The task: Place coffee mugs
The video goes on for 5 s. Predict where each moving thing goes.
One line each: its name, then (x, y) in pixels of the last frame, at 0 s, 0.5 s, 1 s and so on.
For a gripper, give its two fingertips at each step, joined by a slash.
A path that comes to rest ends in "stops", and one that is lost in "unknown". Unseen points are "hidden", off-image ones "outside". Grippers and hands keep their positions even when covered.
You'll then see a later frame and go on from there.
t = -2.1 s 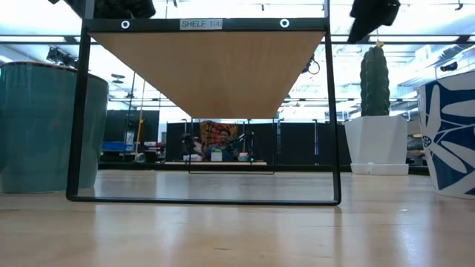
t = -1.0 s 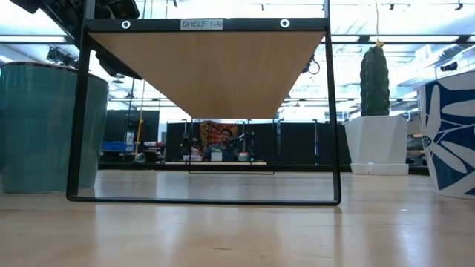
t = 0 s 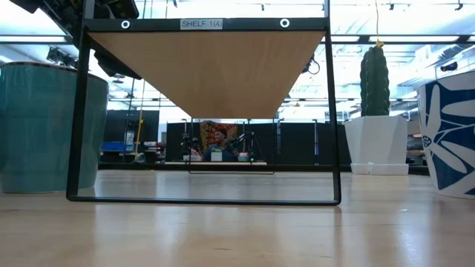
blue and white patterned mug: (466, 134) (466, 134) (466, 134) (458, 135) (439, 139) (408, 142) (374, 144) (350, 145) stops
robot's left gripper: (142, 78)/(136, 67) (147, 76)/(140, 67) (162, 61)/(155, 56) (167, 64)/(162, 61) (166, 65)/(160, 61) (165, 66)/(159, 62) (160, 72)/(155, 68) (155, 79)/(150, 74) (153, 81)/(148, 76) (153, 81)/(149, 76) (149, 84)/(145, 77)
robot's right gripper: outside outside outside outside outside (442, 154)/(464, 148) (400, 150)/(411, 144) (378, 138)/(382, 138) (388, 147)/(388, 147) (384, 133)/(383, 133) (391, 147)/(390, 147)

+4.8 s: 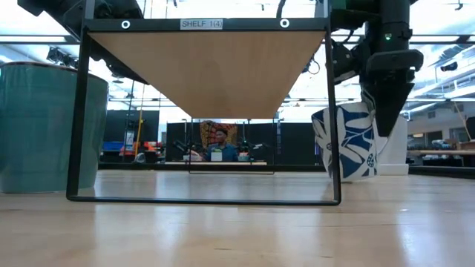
blue and white patterned mug: (347, 142) (351, 142) (348, 127) (346, 108) (327, 71) hidden hidden hidden hidden hidden hidden
robot's left gripper: (150, 83)/(146, 77) (151, 82)/(147, 75) (143, 80)/(135, 71) (153, 73)/(145, 64) (155, 70)/(148, 59) (154, 68)/(146, 59) (151, 74)/(142, 66) (151, 74)/(142, 66) (151, 74)/(142, 66) (151, 74)/(142, 66) (150, 66)/(142, 57)
robot's right gripper: (384, 137)/(383, 137) (392, 146)/(390, 145) (380, 130)/(379, 130) (375, 111)/(374, 112) (352, 68)/(352, 70) (310, 51)/(310, 53) (286, 60)/(286, 62) (277, 65)/(278, 67) (274, 65)/(274, 67) (274, 65)/(274, 67) (279, 60)/(279, 66)

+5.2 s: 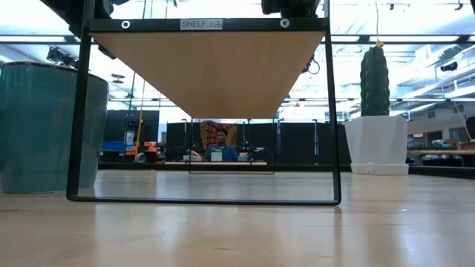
plain teal mug: (49, 128) (49, 128) (49, 128) (49, 128) (49, 128) (49, 128) (53, 127) (61, 126) (63, 126) (68, 114) (78, 89)
robot's left gripper: (143, 62)/(135, 52) (102, 70)/(93, 57) (28, 80)/(14, 64) (22, 103)/(3, 92) (14, 115)/outside (12, 140)/outside (14, 137)/(8, 137) (39, 109)/(35, 108) (46, 102)/(42, 101) (49, 94)/(45, 93) (54, 76)/(50, 74)
robot's right gripper: (282, 54)/(282, 61) (286, 28)/(285, 37) (300, 28)/(298, 39) (305, 17)/(302, 32) (305, 18)/(302, 33) (303, 16)/(301, 32) (309, 17)/(305, 32) (321, 27)/(317, 40) (326, 18)/(322, 32) (334, 38)/(329, 49) (334, 29)/(330, 42)

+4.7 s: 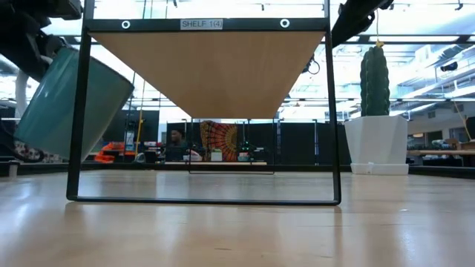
plain teal mug: (72, 106) (82, 77) (96, 49) (123, 29) (140, 22) (174, 25) (184, 31) (193, 35) stops
robot's left gripper: (52, 86)/(48, 84) (58, 69)/(55, 67) (73, 42)/(69, 39) (94, 15)/(90, 12) outside (143, 18)/(141, 15) (160, 38)/(159, 36) (163, 40)/(161, 35) (162, 38)/(159, 27) (165, 33)/(161, 25) (154, 16)/(148, 4)
robot's right gripper: (334, 35)/(329, 47) (336, 34)/(331, 45) (338, 42)/(334, 55) (333, 57)/(329, 64) (336, 45)/(332, 54) (336, 40)/(331, 49) stops

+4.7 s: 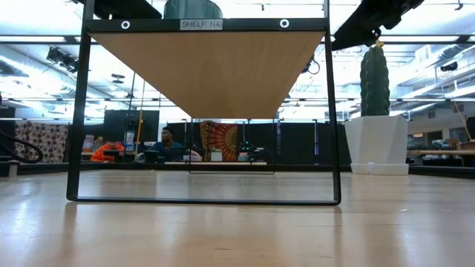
mottled teal and brown mug: hidden hidden hidden hidden hidden hidden hidden hidden hidden (474, 104) (449, 82)
robot's left gripper: (165, 30)/(161, 20) (143, 26)/(136, 15) (130, 46)/(125, 36) (129, 48)/(120, 37) (123, 53)/(113, 40) (116, 60)/(100, 42) (112, 64)/(95, 47) (111, 65)/(94, 46) (108, 69)/(91, 50) stops
robot's right gripper: (334, 38)/(330, 48) (336, 34)/(331, 46) (351, 5)/(340, 26) (390, 24)/(373, 46) outside/(423, 14) outside outside outside outside outside outside

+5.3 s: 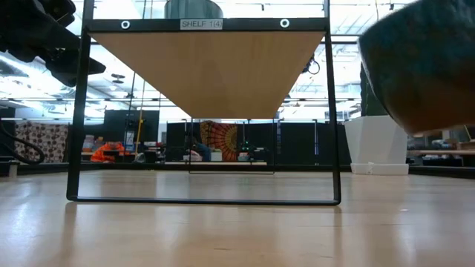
mottled teal and brown mug: (433, 63) (355, 30) (307, 26) (267, 25) (256, 31) (253, 31) (247, 31) stops
robot's left gripper: (105, 69)/(85, 48) (105, 69)/(86, 48) (107, 70)/(90, 49) (108, 70)/(91, 50) (108, 70)/(91, 50) (108, 70)/(91, 50) (108, 70)/(91, 49) (109, 69)/(93, 49) (120, 69)/(115, 54) (134, 69)/(131, 57) (146, 75)/(142, 65)
robot's right gripper: outside (397, 30)/(394, 33) (337, 22)/(335, 25) (294, 36)/(294, 39) (286, 45)/(287, 48) (285, 44)/(285, 47) (281, 39)/(281, 46) (286, 39)/(285, 49) (295, 38)/(293, 51) (306, 19)/(301, 34) (319, 29)/(314, 43)

